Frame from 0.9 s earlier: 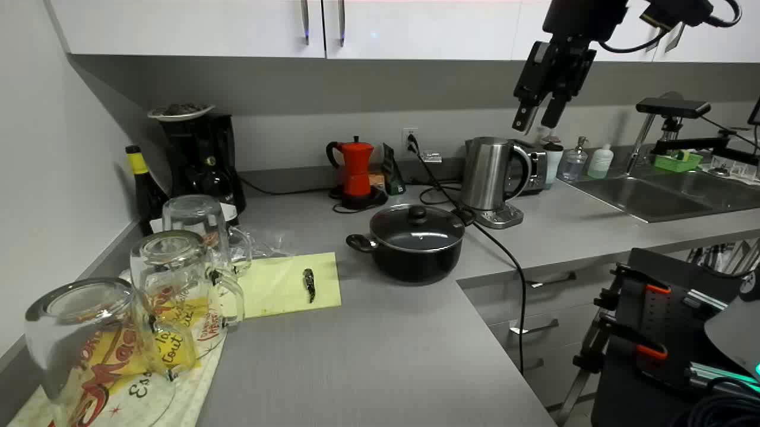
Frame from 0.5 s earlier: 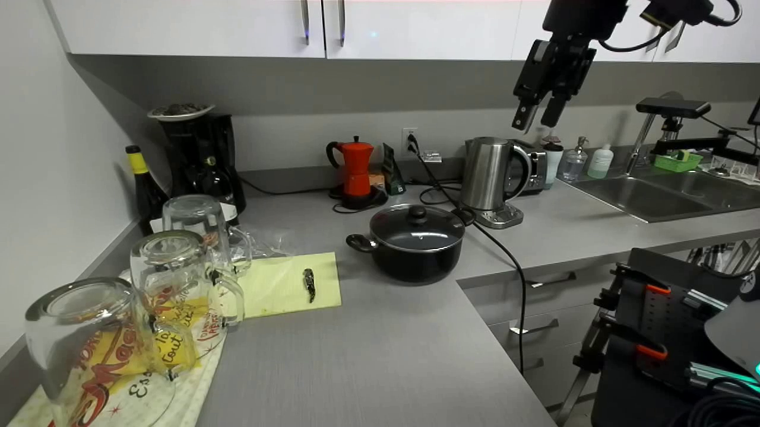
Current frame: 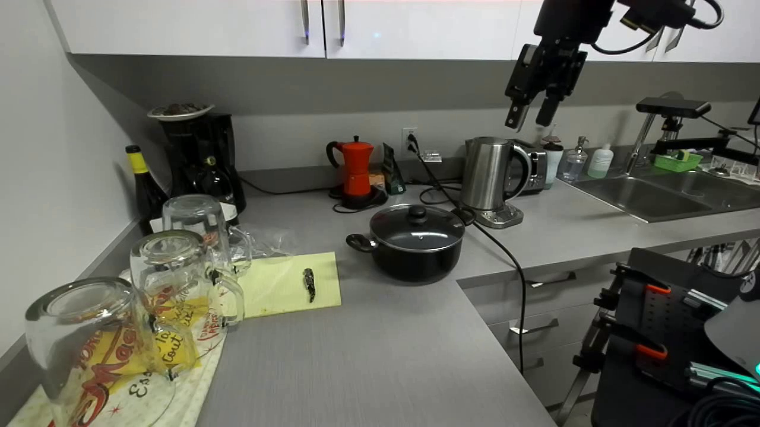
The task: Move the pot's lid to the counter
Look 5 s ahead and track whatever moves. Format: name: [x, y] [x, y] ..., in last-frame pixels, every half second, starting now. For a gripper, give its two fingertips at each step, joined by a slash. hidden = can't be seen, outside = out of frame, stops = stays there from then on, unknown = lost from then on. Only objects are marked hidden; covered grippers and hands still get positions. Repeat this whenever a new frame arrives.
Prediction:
glass pot lid with black knob: [417, 228] [417, 228] [417, 228] [417, 228] [417, 228] [417, 228] [416, 227] [415, 226] [417, 225] [422, 223] [425, 256]
gripper: [539, 124]/[510, 131] [507, 125]/[476, 132] [471, 142]/[440, 149] [451, 162]/[421, 168] [439, 183]/[410, 190] [435, 201]/[408, 209] [432, 207]/[410, 214] [425, 209]/[410, 213] [420, 197]/[406, 200] [426, 189]/[413, 196] [441, 238]/[433, 253]

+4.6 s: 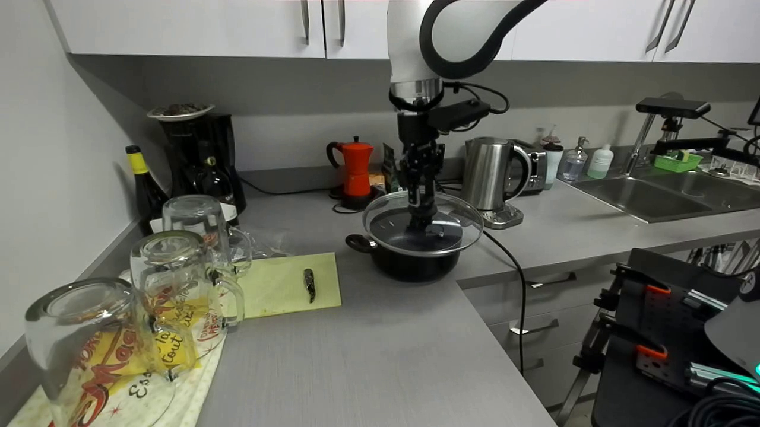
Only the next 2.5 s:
glass pot lid with black knob: [423, 223] [425, 264] [428, 306] [430, 336] [431, 346] [432, 355]
gripper: [429, 196]/[416, 205] [444, 248]/[437, 264] [438, 283]/[437, 302] [428, 307]/[428, 326] [433, 322]/[434, 341] [430, 317]/[431, 342]

